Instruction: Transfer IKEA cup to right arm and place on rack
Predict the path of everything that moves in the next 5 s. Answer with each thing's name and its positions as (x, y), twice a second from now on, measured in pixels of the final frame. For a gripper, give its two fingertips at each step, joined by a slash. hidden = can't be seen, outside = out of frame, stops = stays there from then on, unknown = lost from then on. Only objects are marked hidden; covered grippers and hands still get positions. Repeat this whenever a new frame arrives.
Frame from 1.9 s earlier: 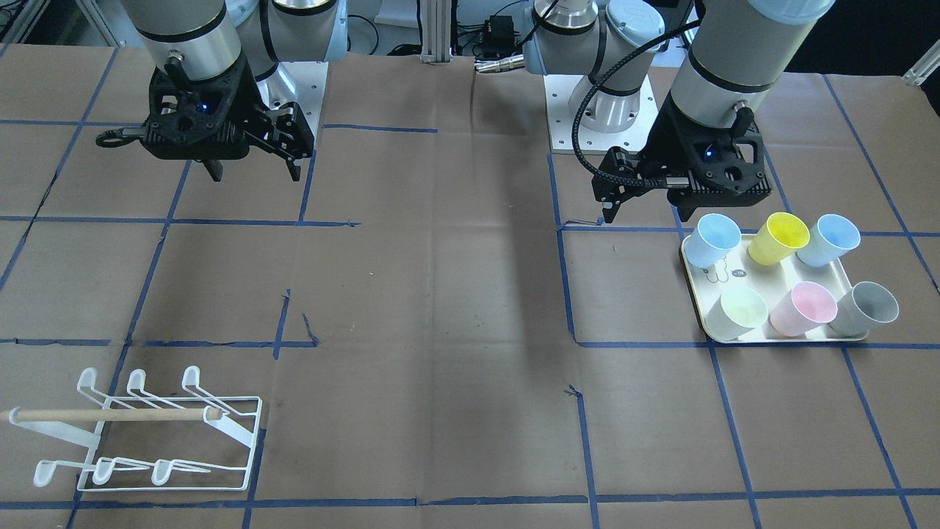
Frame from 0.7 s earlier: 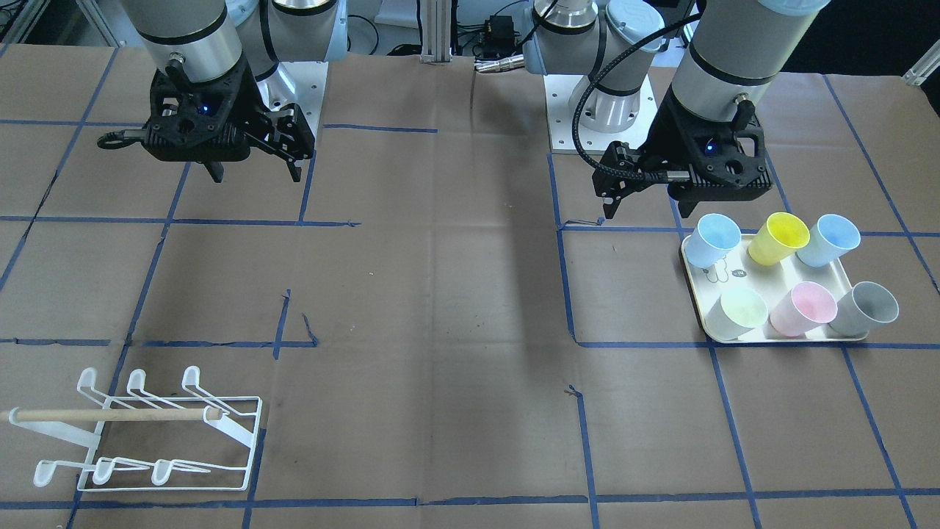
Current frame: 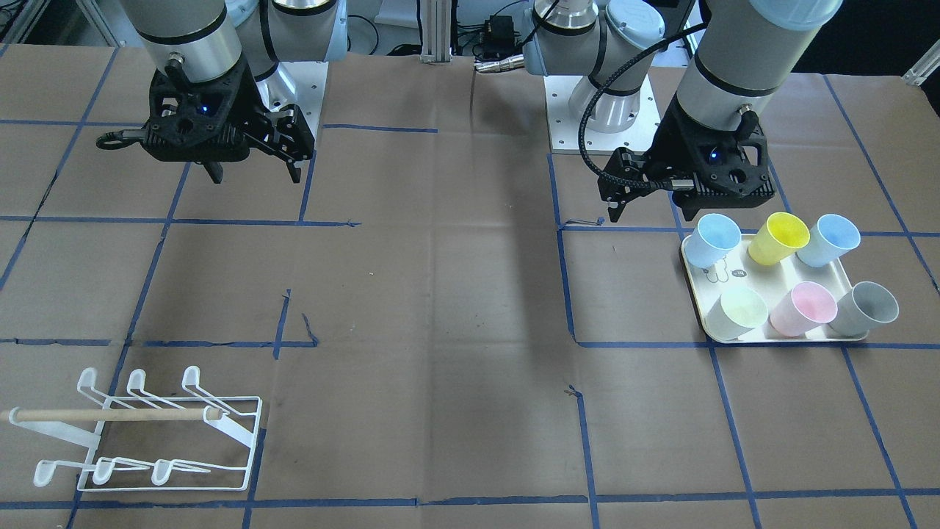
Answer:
pale whitish-green cup: (736, 312) (736, 312) (736, 312) (736, 312) (736, 312) (736, 312) (736, 312) (740, 310) (766, 300) (788, 292) (742, 301)
robot's left gripper: (683, 216)/(616, 217) (734, 224)/(670, 225) (796, 241)/(736, 239) (781, 277)/(724, 275) (749, 304)/(698, 303) (742, 315)/(692, 314) (746, 311)/(697, 310) (727, 313)/(711, 312) (730, 304)/(728, 304) (774, 279)/(772, 279) (740, 282)/(739, 282)
robot's right gripper: (294, 177)/(224, 177) (295, 178)/(225, 178) (295, 178)/(225, 179) (295, 183)/(225, 184) (297, 197)/(227, 198) (314, 242)/(242, 248) (347, 267)/(276, 285) (361, 271)/(301, 286) (369, 246)/(328, 263) (364, 224)/(333, 249) (354, 214)/(337, 241)

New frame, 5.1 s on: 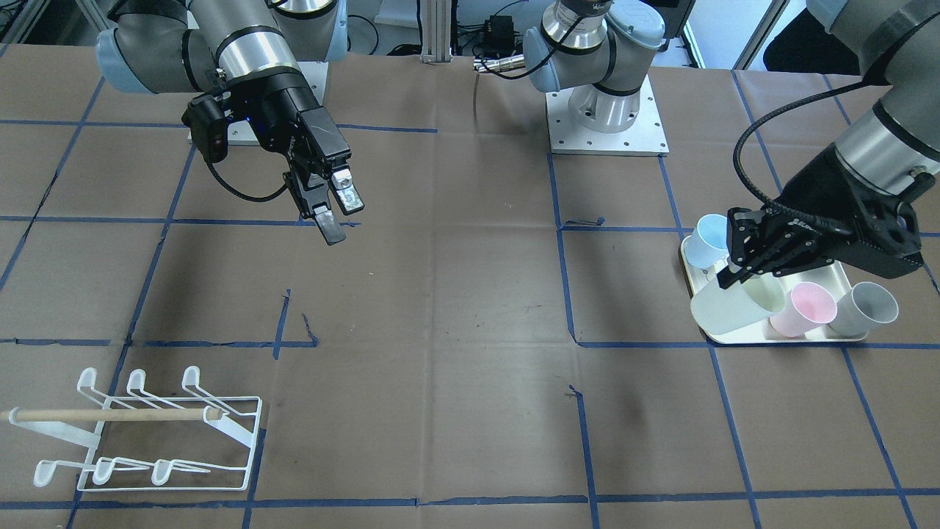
pale whitish-green cup: (736, 303) (673, 313) (605, 301) (535, 285) (473, 269) (458, 255) (444, 242) stops
robot's left gripper: (729, 284)/(727, 284) (646, 287)/(644, 286) (571, 286)/(570, 284) (512, 258)/(511, 256) (469, 235)/(467, 233) (447, 219)/(446, 217) (441, 212)/(439, 210) stops
robot's right gripper: (352, 213)/(337, 241) (346, 213)/(337, 239) (342, 223)/(339, 244) (337, 239)/(339, 252) (333, 237)/(353, 242) (353, 235)/(372, 237) (381, 237)/(393, 233) (391, 246)/(401, 239) (413, 257)/(419, 248) (419, 259)/(424, 250) (427, 259)/(430, 250)

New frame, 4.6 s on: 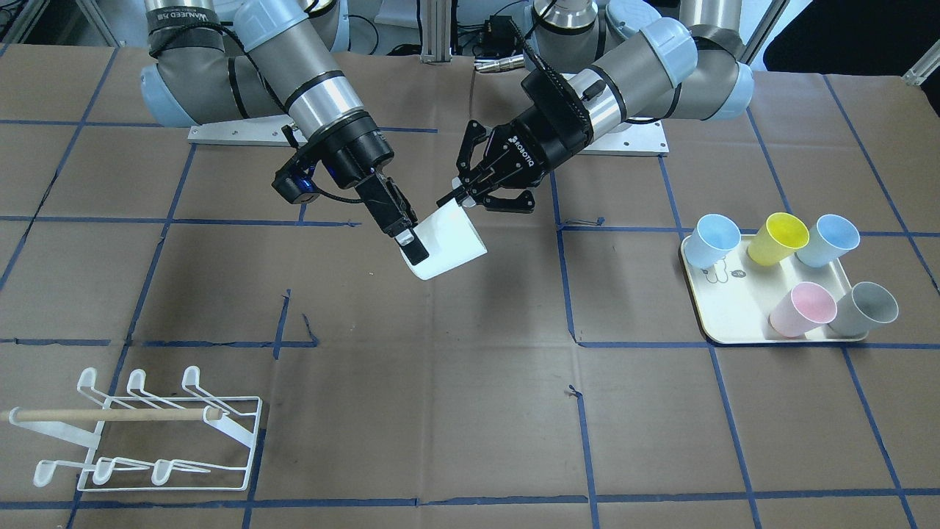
pale whitish-green cup: (444, 242) (444, 242) (444, 241) (444, 241) (440, 242) (432, 246) (424, 249) (356, 278) (277, 331) (200, 388) (134, 438)
robot's left gripper: (440, 211)/(439, 210) (440, 211)/(439, 209) (439, 210)/(438, 209) (439, 210)/(438, 208) (439, 209)/(438, 207) (453, 223)/(431, 190) (516, 249)/(467, 194) (599, 288)/(538, 250) (665, 307)/(596, 293) (678, 250)/(608, 248) (680, 199)/(613, 201)
robot's right gripper: (419, 259)/(424, 250) (430, 259)/(433, 250) (434, 262)/(436, 252) (437, 267)/(438, 257) (440, 269)/(440, 262) (440, 269)/(441, 262) (431, 277)/(432, 269) (351, 312)/(354, 308) (266, 361)/(253, 362) (191, 421)/(151, 421) (155, 467)/(97, 469)

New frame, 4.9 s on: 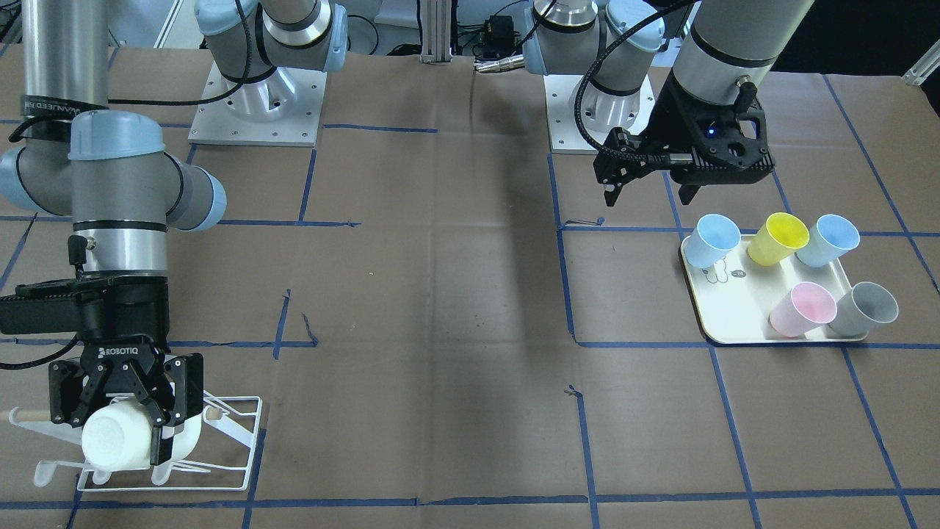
pale whitish-green cup: (135, 435) (129, 456) (122, 477) (128, 489) (160, 482) (174, 479) stops
light blue cup: (712, 240) (712, 240) (712, 240) (712, 240) (712, 240) (712, 240) (712, 240) (712, 240) (738, 243) (784, 250) (831, 256)
robot's left gripper: (680, 203)/(612, 205) (697, 192)/(632, 192) (756, 178)/(696, 174) (765, 175)/(711, 170) (735, 204)/(685, 200) (722, 222)/(675, 220) (721, 230)/(674, 229) (721, 237)/(680, 236) (707, 240)/(703, 240) (744, 239)/(743, 239) (809, 236)/(807, 236)
robot's right gripper: (160, 459)/(105, 460) (120, 512)/(57, 513) (128, 525)/(68, 526) (150, 510)/(94, 511) (162, 505)/(103, 505) (172, 496)/(92, 497) (157, 479)/(74, 479) (191, 417)/(117, 423) (229, 336)/(177, 350) (273, 281)/(262, 296) (291, 272)/(301, 281)

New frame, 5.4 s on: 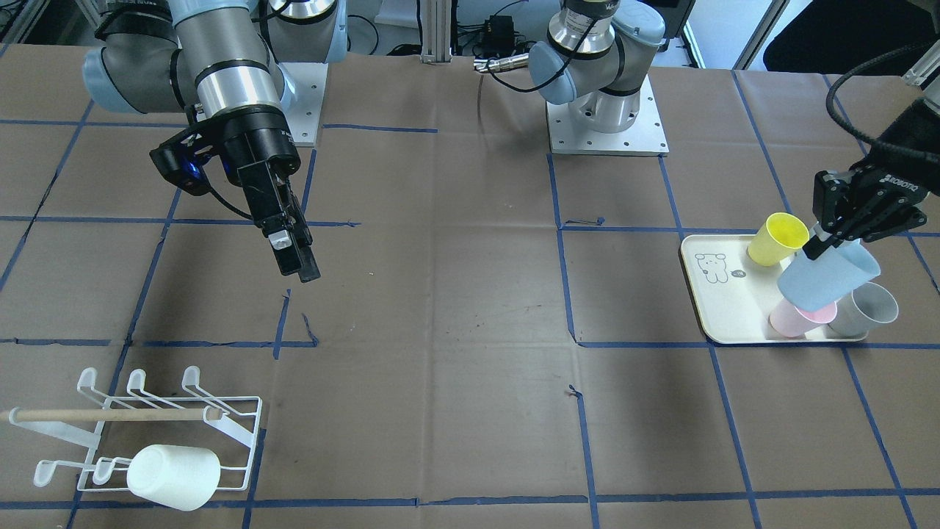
light blue cup: (828, 275) (732, 316) (646, 324) (570, 301) (495, 277) (468, 266) (463, 263) stops
robot's left gripper: (801, 263)/(800, 262) (734, 292)/(732, 290) (591, 290)/(590, 288) (507, 258)/(506, 256) (479, 246)/(477, 244) (459, 235)/(458, 233) stops
robot's right gripper: (294, 271)/(312, 277) (320, 264)/(334, 270) (349, 251)/(358, 257) (352, 248)/(360, 254) (363, 235)/(369, 244) (391, 224)/(393, 234) (411, 229)/(410, 237) (430, 260)/(428, 265) (439, 285)/(435, 286) (452, 290)/(445, 289) (458, 294)/(453, 293)

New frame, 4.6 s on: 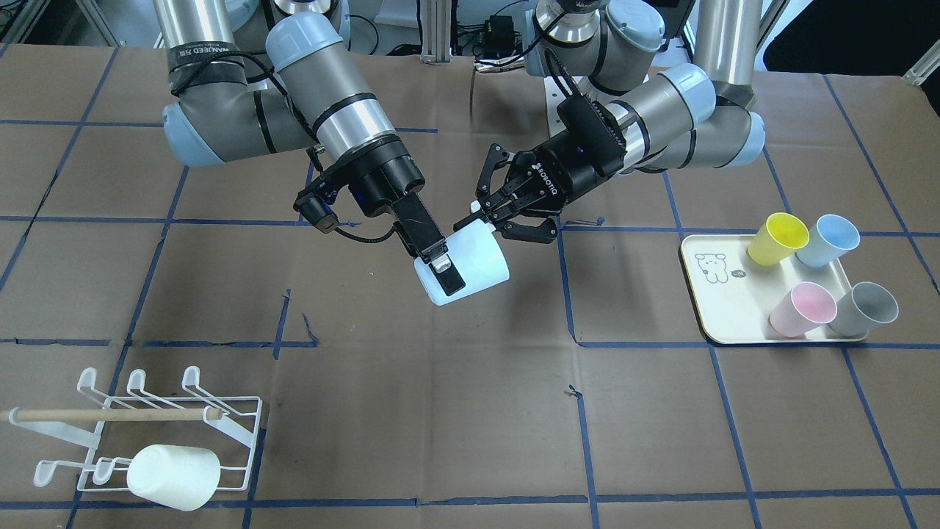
light blue cup: (463, 263) (463, 261) (463, 259) (461, 260) (415, 283) (317, 323) (217, 366) (114, 416) (36, 456) (32, 472) (28, 487)
robot's left gripper: (456, 235)/(455, 233) (456, 235)/(455, 233) (458, 237)/(454, 231) (499, 264)/(459, 204) (617, 295)/(563, 234) (706, 349)/(644, 310) (726, 345)/(659, 338) (721, 244)/(651, 247) (691, 213)/(623, 216) (693, 221)/(624, 225) (687, 223)/(618, 227)
robot's right gripper: (453, 289)/(447, 289) (459, 294)/(454, 293) (460, 292)/(455, 292) (460, 291)/(455, 291) (427, 318)/(425, 316) (329, 357)/(328, 356) (210, 391)/(189, 395) (85, 432)/(44, 434) (11, 508)/outside (6, 520)/outside (13, 515)/outside

